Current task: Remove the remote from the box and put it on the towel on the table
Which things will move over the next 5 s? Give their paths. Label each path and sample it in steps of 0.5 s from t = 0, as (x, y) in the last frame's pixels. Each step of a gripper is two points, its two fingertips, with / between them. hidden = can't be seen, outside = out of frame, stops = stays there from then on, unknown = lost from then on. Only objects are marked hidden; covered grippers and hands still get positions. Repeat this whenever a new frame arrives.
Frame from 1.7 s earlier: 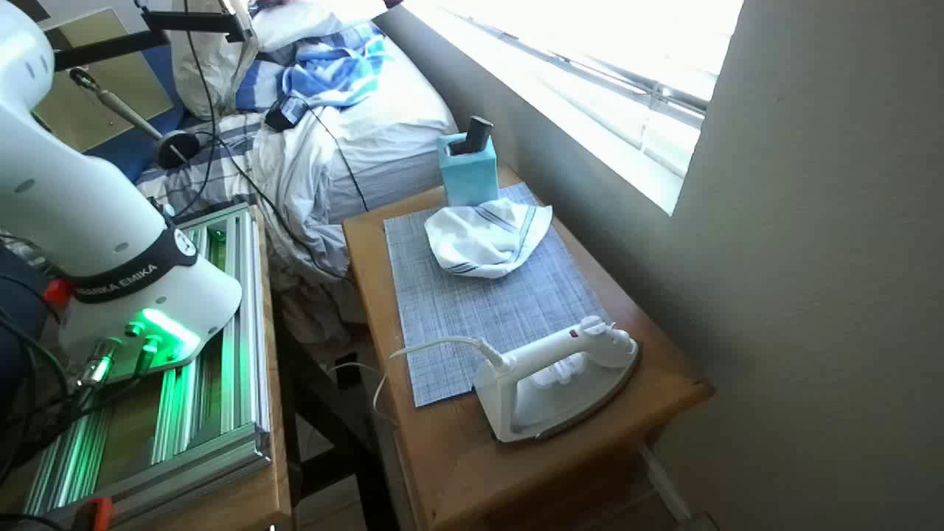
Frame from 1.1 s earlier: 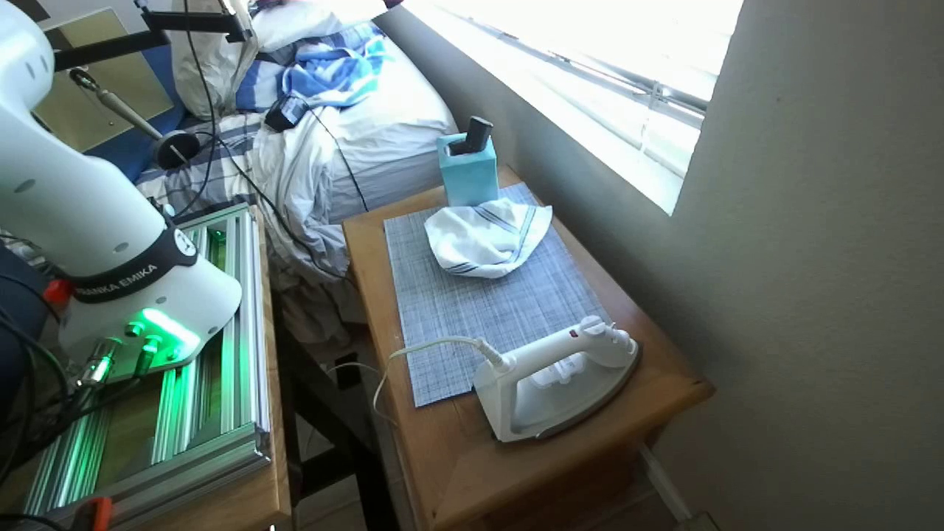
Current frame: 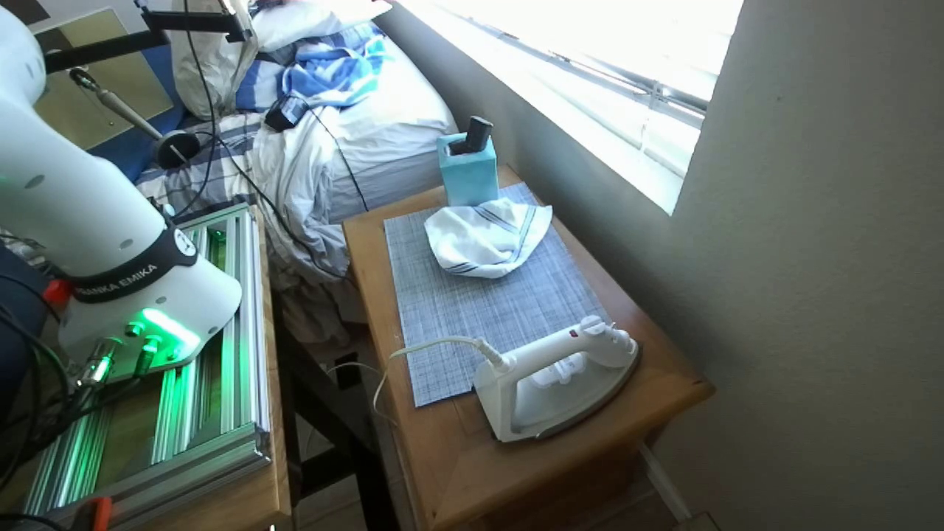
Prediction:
gripper: outside (379, 29)/(356, 13) (397, 39)/(372, 25) (413, 100)/(387, 82) (426, 124)/(399, 106) (443, 121)/(414, 107) (459, 125)/(432, 110) (482, 132)/(456, 116) (488, 137)/(462, 122) (481, 140)/(466, 131) (486, 139)/(461, 125)

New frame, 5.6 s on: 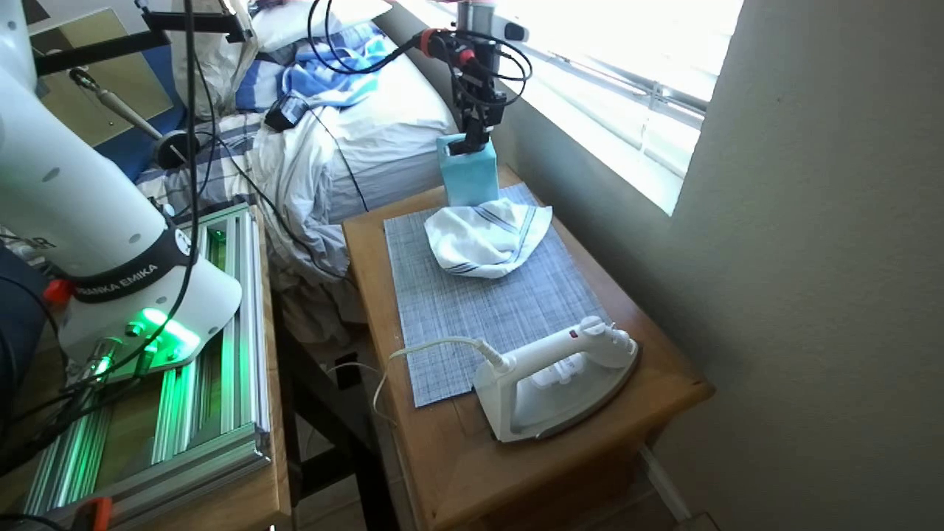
black remote control: (469, 158) (464, 151) (459, 141) (457, 125) (455, 116) (454, 118) (458, 98) (455, 83) (435, 116) (406, 174) (413, 200)
gripper: (484, 142)/(467, 132) (484, 140)/(469, 132) (472, 124)/(456, 115) (470, 98)/(453, 90) (469, 87)/(450, 80) (466, 92)/(443, 89) (468, 61)/(442, 63) (463, 38)/(436, 40) (457, 72)/(428, 70) (424, 146)/(399, 136) (432, 184)/(411, 172)

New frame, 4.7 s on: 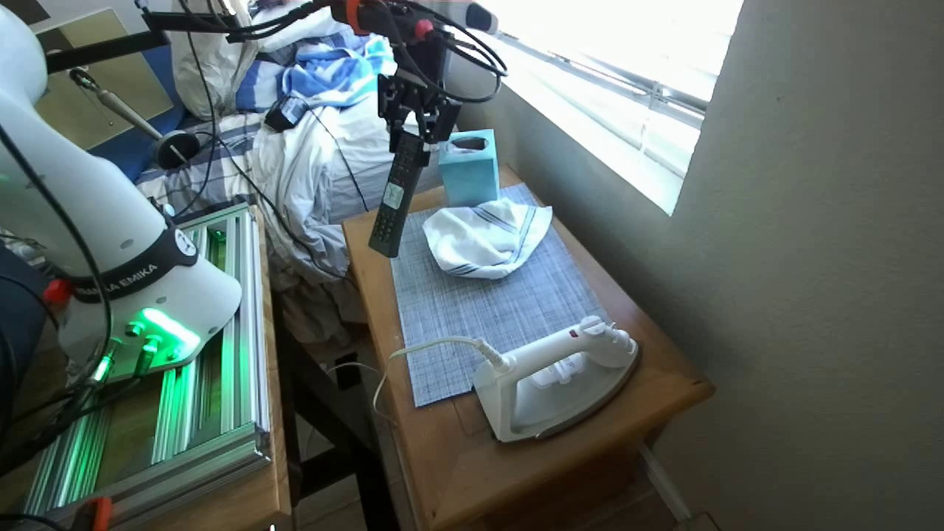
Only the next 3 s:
black remote control: (397, 193) (422, 203) (446, 213) (469, 221) (481, 225) (488, 240) (488, 240)
gripper: (422, 165)/(398, 153) (442, 186)/(422, 174) (471, 193)/(452, 183) (490, 196)/(472, 188) (506, 190)/(481, 180) (506, 173)/(475, 156) (467, 150)/(436, 120)

